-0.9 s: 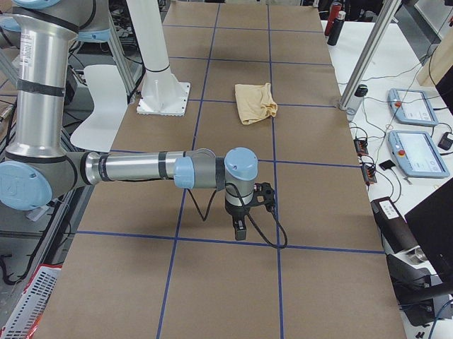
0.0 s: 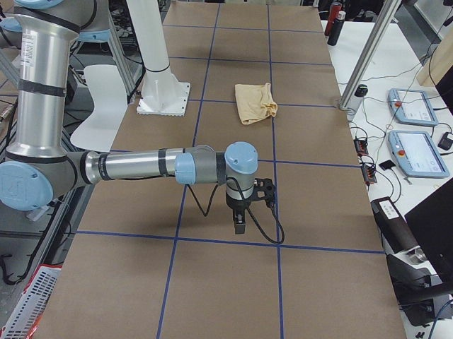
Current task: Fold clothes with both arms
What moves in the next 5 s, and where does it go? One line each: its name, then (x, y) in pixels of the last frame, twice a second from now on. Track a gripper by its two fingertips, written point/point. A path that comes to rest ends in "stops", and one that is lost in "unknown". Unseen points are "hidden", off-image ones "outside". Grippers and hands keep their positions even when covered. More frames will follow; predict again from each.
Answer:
robot's left gripper: outside/(245, 2) outside/(242, 4) outside/(242, 3) outside outside stops

